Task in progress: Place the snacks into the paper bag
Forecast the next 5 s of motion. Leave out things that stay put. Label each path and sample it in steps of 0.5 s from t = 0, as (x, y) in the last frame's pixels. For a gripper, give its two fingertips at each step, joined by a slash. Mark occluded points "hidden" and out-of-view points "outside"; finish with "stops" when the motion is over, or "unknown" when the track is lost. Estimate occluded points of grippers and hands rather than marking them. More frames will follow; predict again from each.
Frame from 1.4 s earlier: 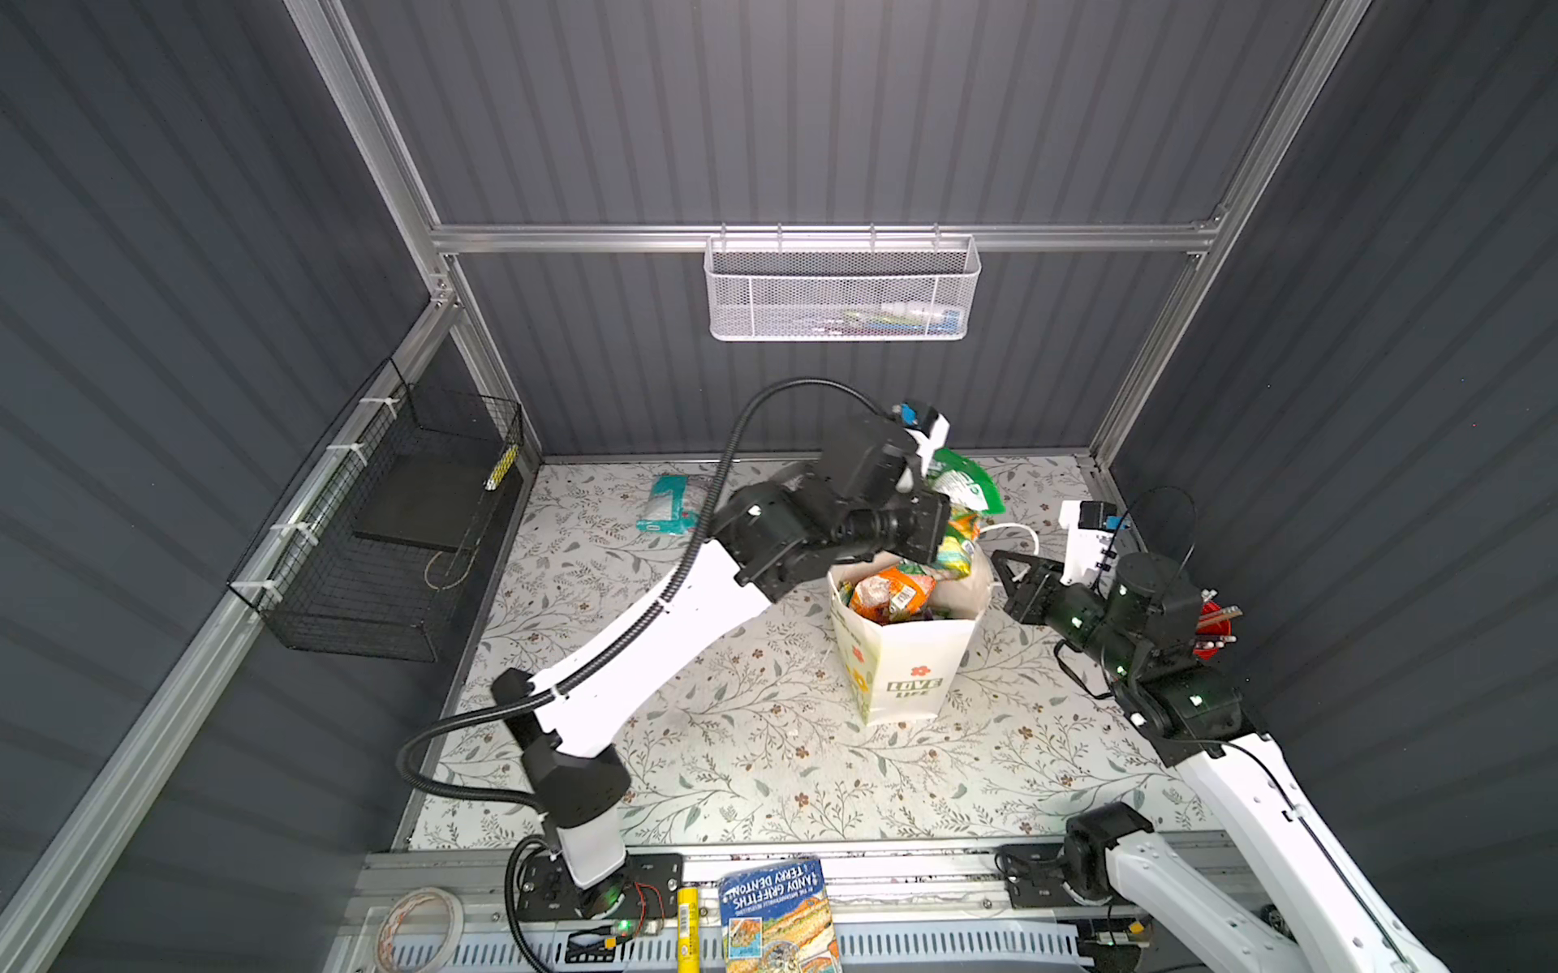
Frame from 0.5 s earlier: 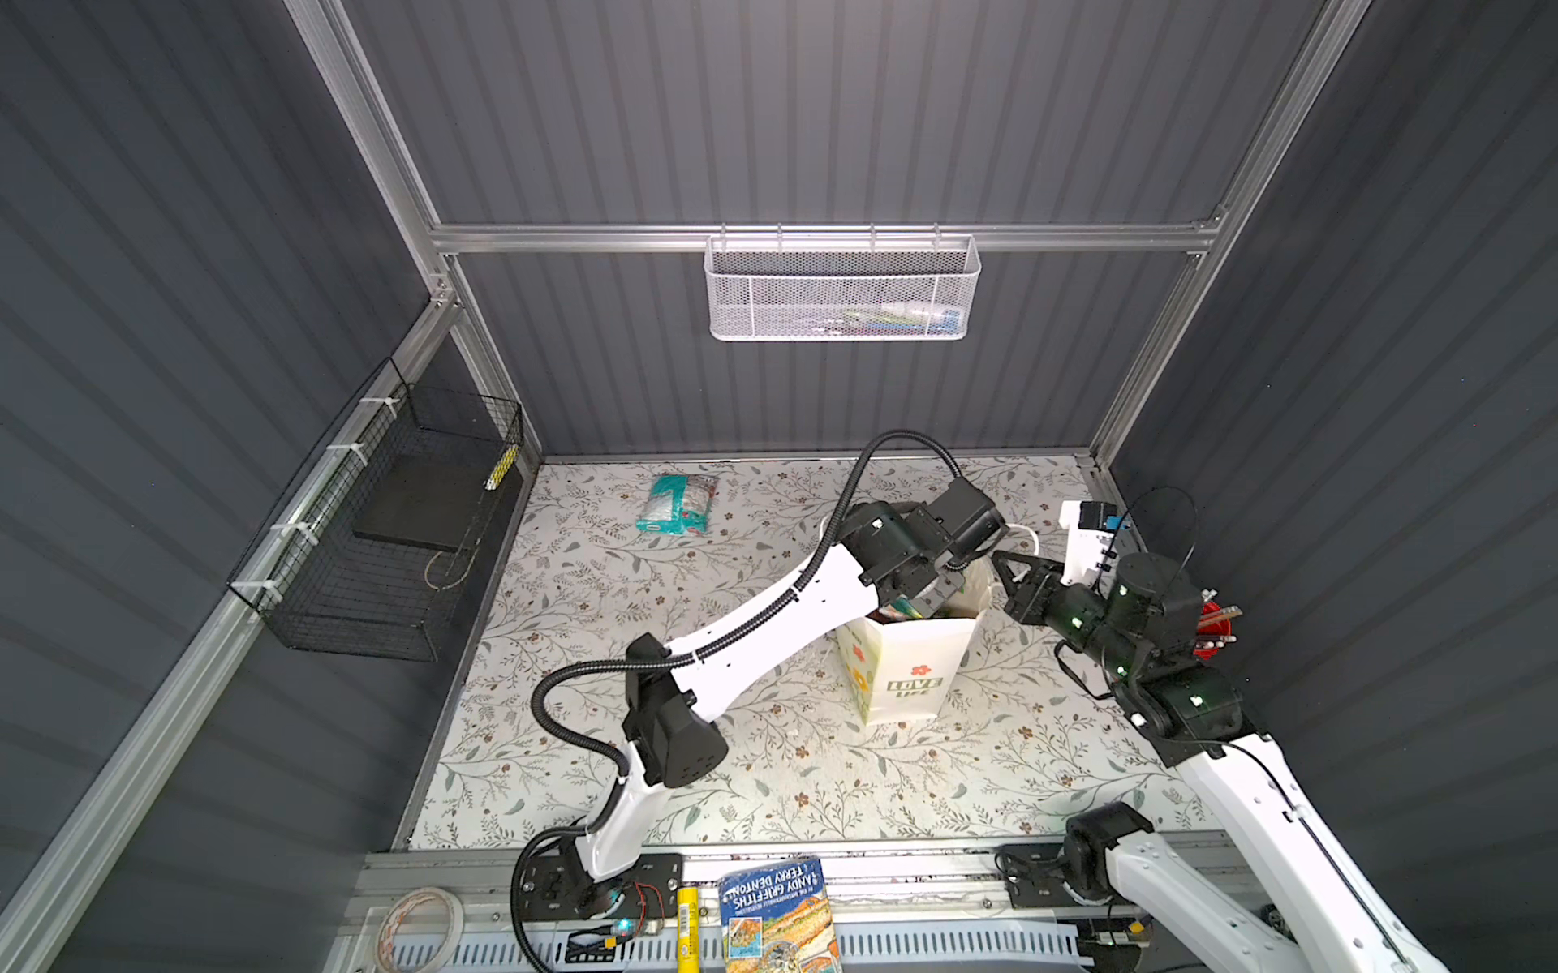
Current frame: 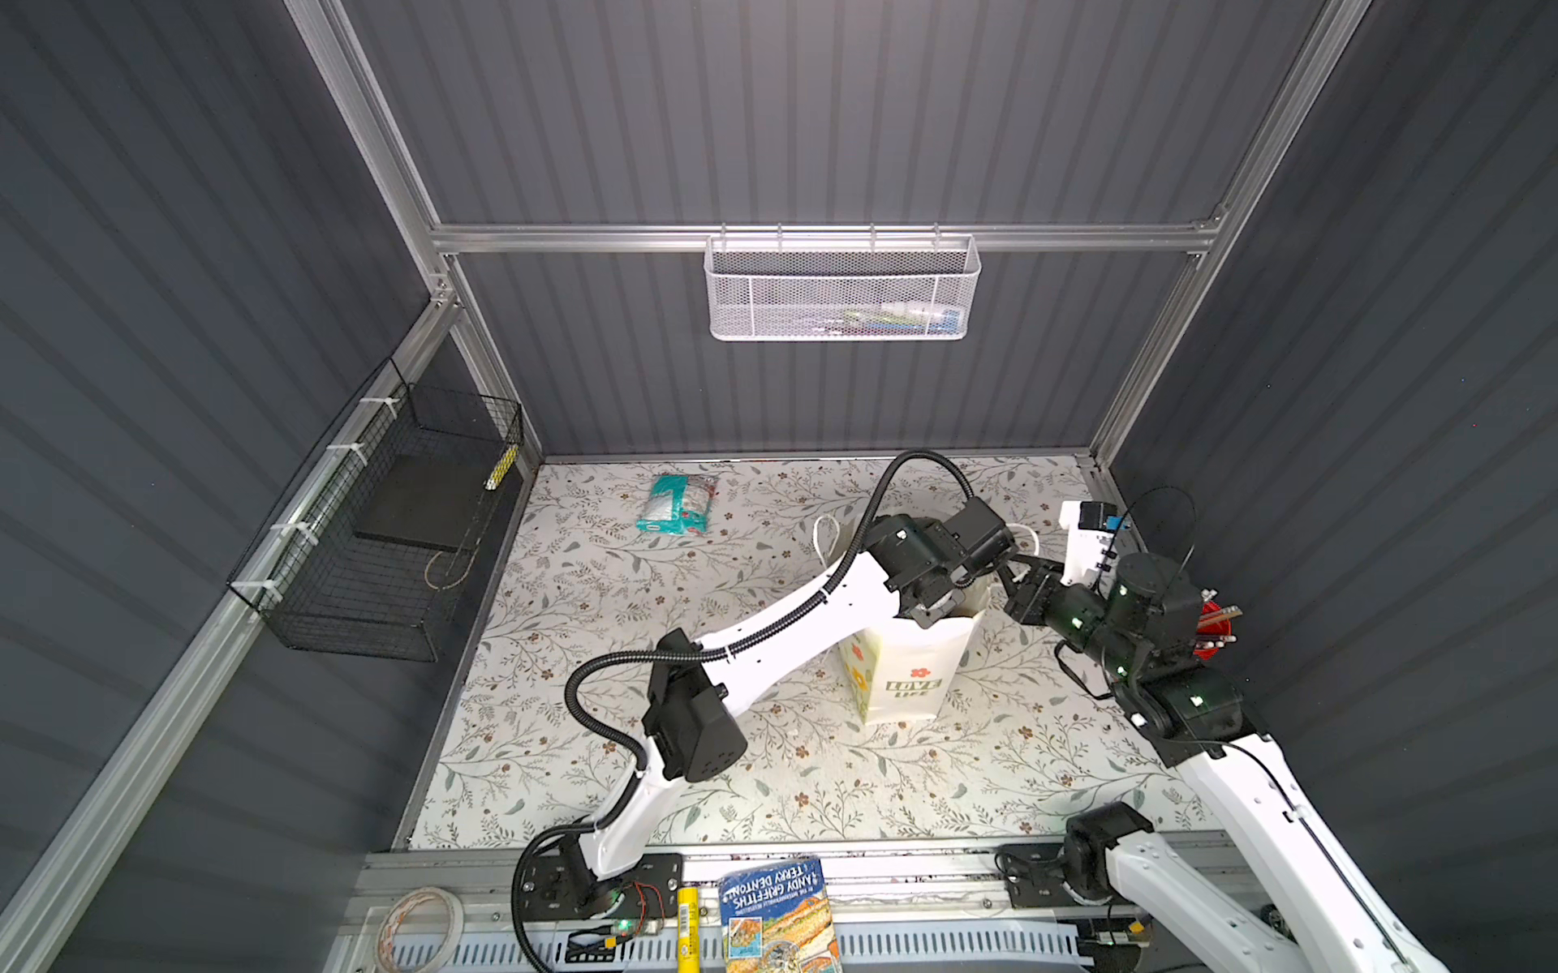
robot's left gripper: (909, 576)/(913, 581) (887, 566)/(909, 588) (875, 542)/(921, 578) (892, 550)/(920, 568) (889, 569)/(907, 579) (891, 548)/(929, 563) (794, 495)/(869, 513) (667, 477)/(733, 464) (662, 518)/(715, 504) (670, 522)/(720, 514) (672, 530)/(710, 524)

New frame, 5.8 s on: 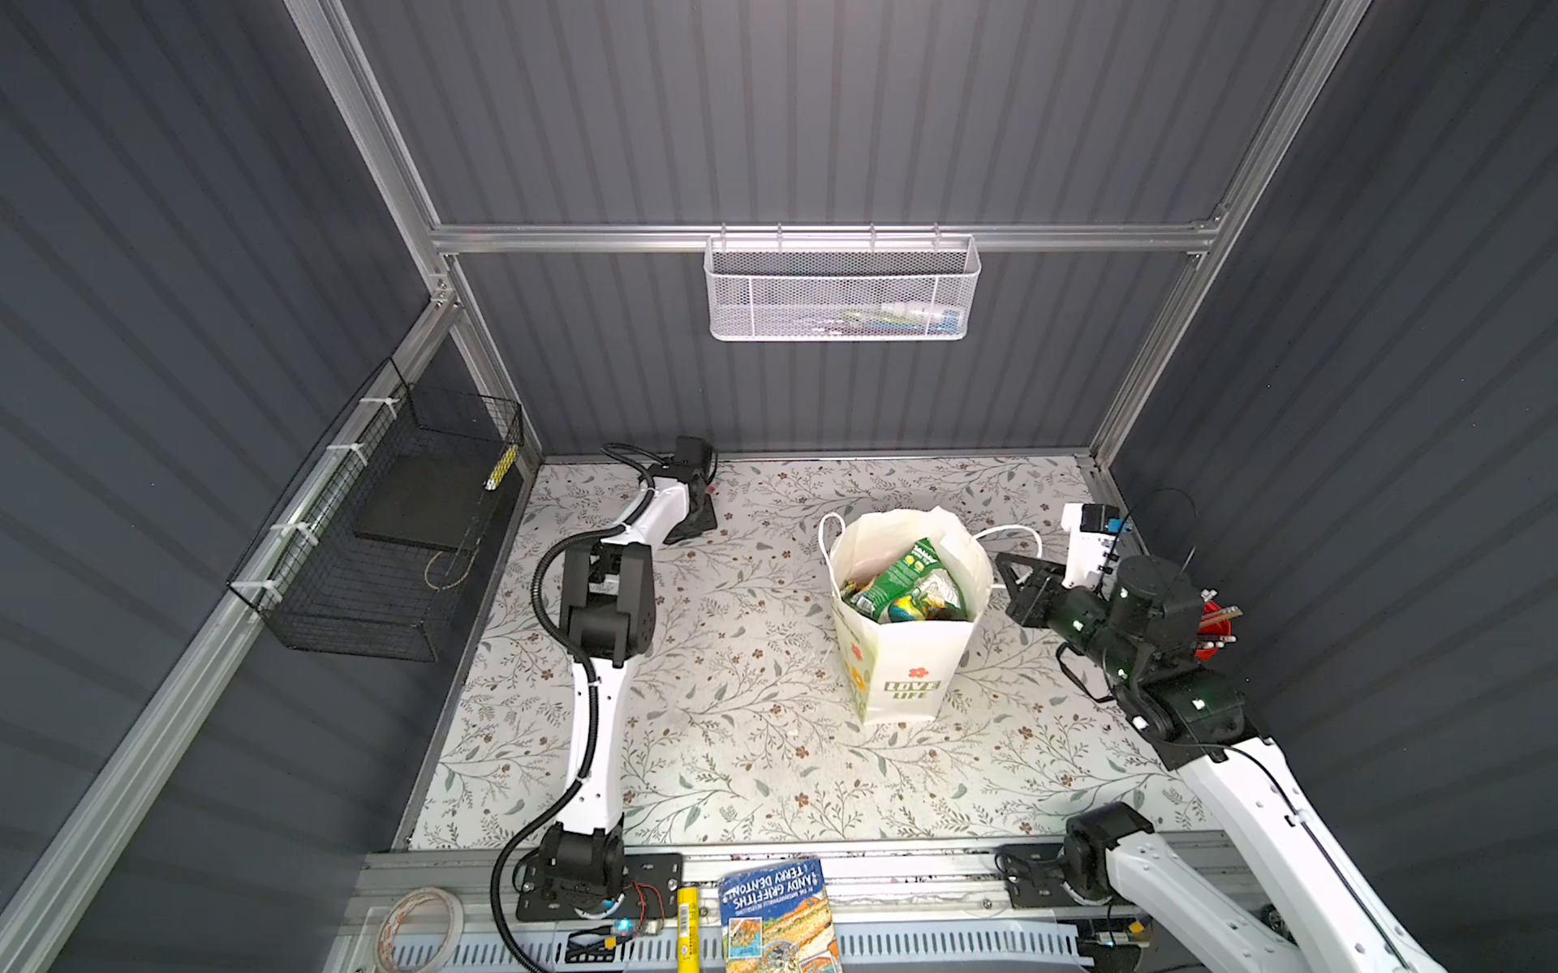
teal snack packet: hidden (699, 528) (697, 529) (697, 517) (753, 463) (893, 487) (959, 542) (954, 594) (941, 582) (928, 575) (927, 583)
robot's left gripper: (684, 531)/(686, 530) (700, 561)/(701, 561) (709, 535)/(710, 535) (708, 508)/(709, 508) (752, 447)/(754, 447) (907, 477)/(909, 477) (971, 539)/(972, 540) (965, 582)/(966, 583) (944, 562)/(945, 563) (908, 551)/(914, 553) (883, 576)/(903, 584)

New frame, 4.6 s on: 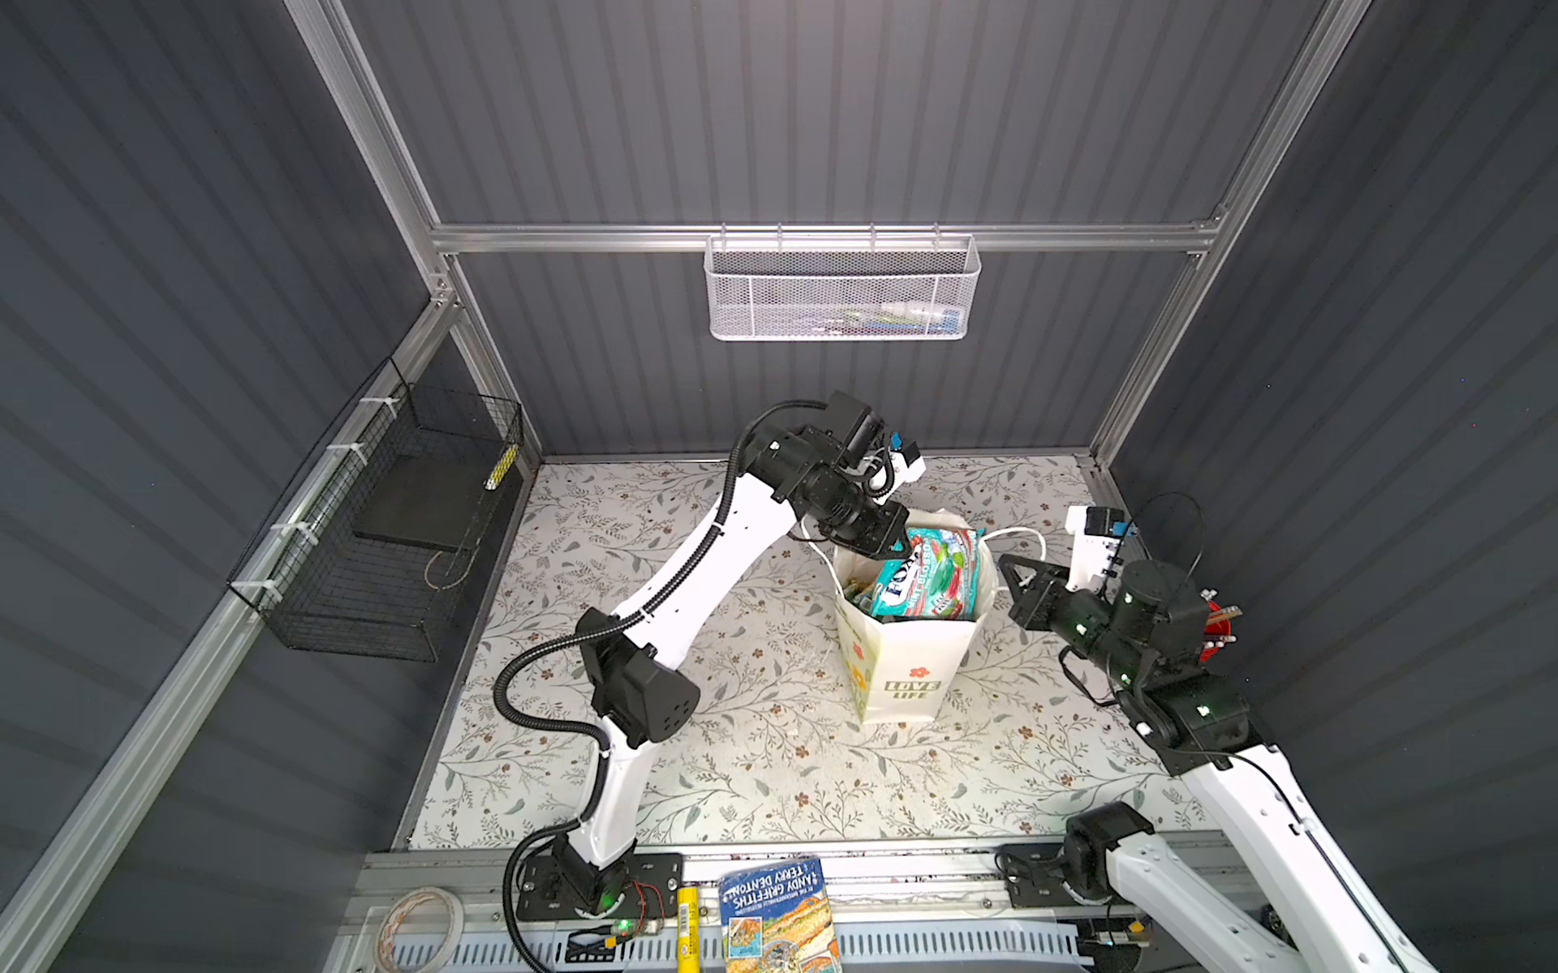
teal snack packet: (925, 574) (927, 586) (926, 595) stops
robot's left gripper: (904, 553)/(910, 556) (880, 567)/(907, 580) (913, 547)/(947, 568) (928, 612)/(942, 623) (939, 586)/(952, 598) (932, 608)/(938, 612) (920, 618)/(930, 625) (862, 498)/(928, 533) (792, 526)/(864, 552) (850, 530)/(852, 530) (830, 529)/(832, 529)

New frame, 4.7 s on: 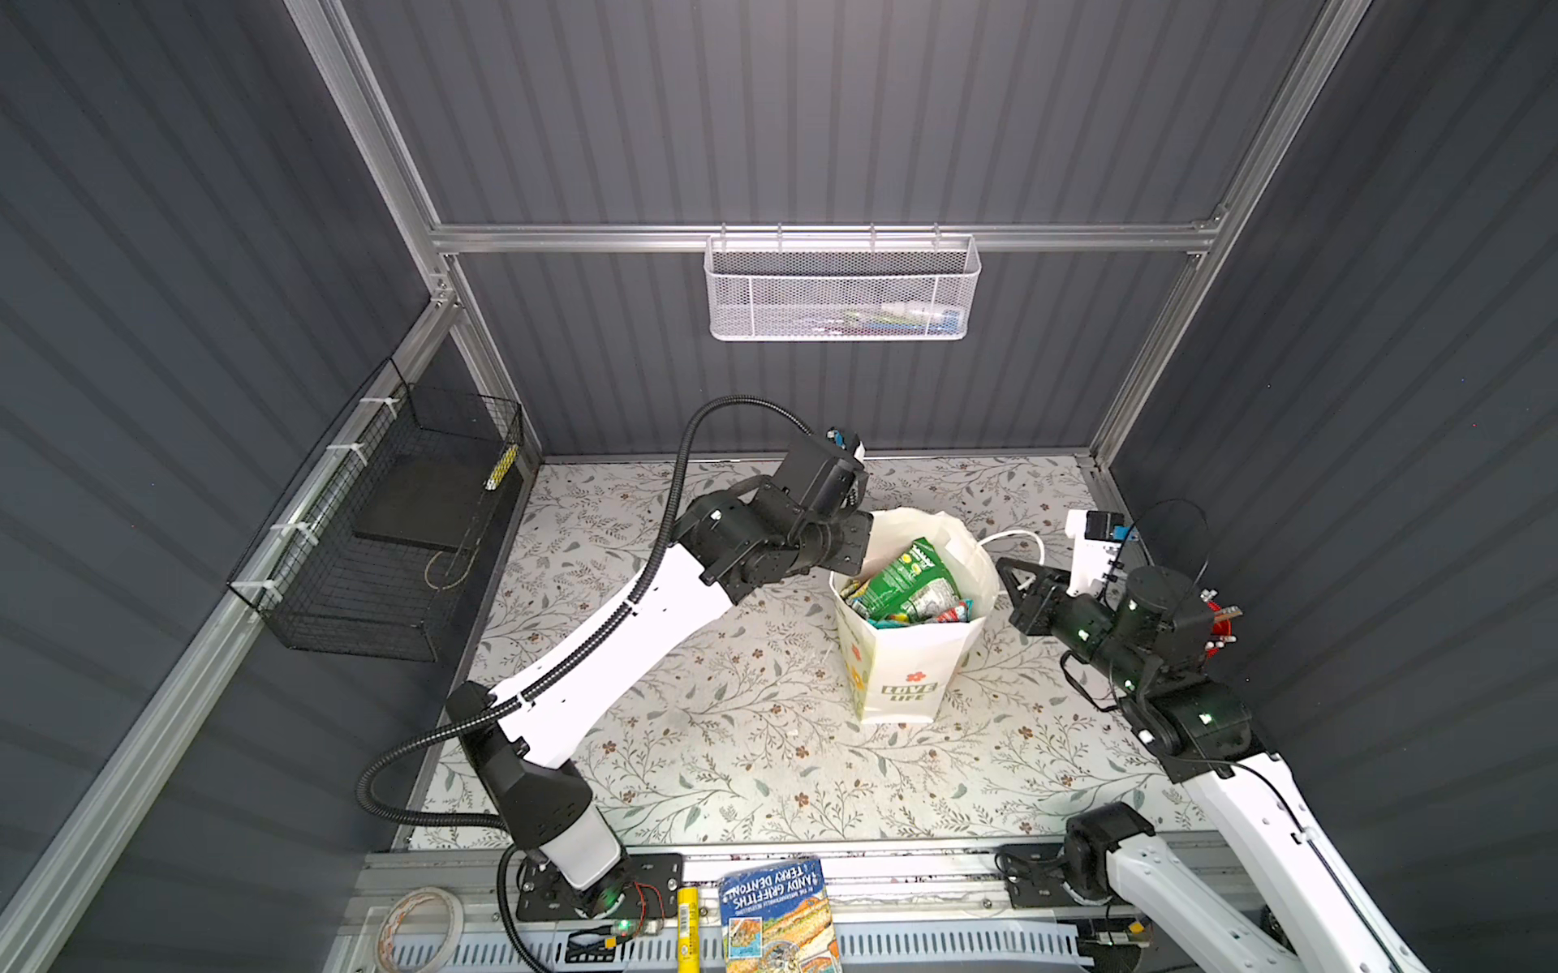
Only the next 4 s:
green snack packet: (903, 579) (893, 570) (882, 561) (872, 552) (868, 541) stops
teal snack packet: (927, 613) (918, 602) (908, 592) (898, 581) (890, 569) (881, 557) stops
white paper bag: (908, 623) (897, 611) (887, 600) (876, 589) (869, 577) (862, 564) stops
robot's left gripper: (850, 530)/(852, 531) (831, 525)/(832, 525) (868, 468)/(869, 468) (823, 498)/(824, 498) (815, 479)/(817, 480) (789, 488)/(840, 495) (690, 538)/(762, 542) (573, 620)/(635, 597) (582, 605)/(640, 592)
robot's right gripper: (998, 559)/(998, 559) (976, 553)/(976, 553) (914, 484)/(914, 484) (920, 503)/(921, 503) (910, 483)/(910, 483) (902, 497)/(923, 502) (1009, 495)/(1059, 504) (1054, 577)/(1120, 594) (1048, 585)/(1109, 599)

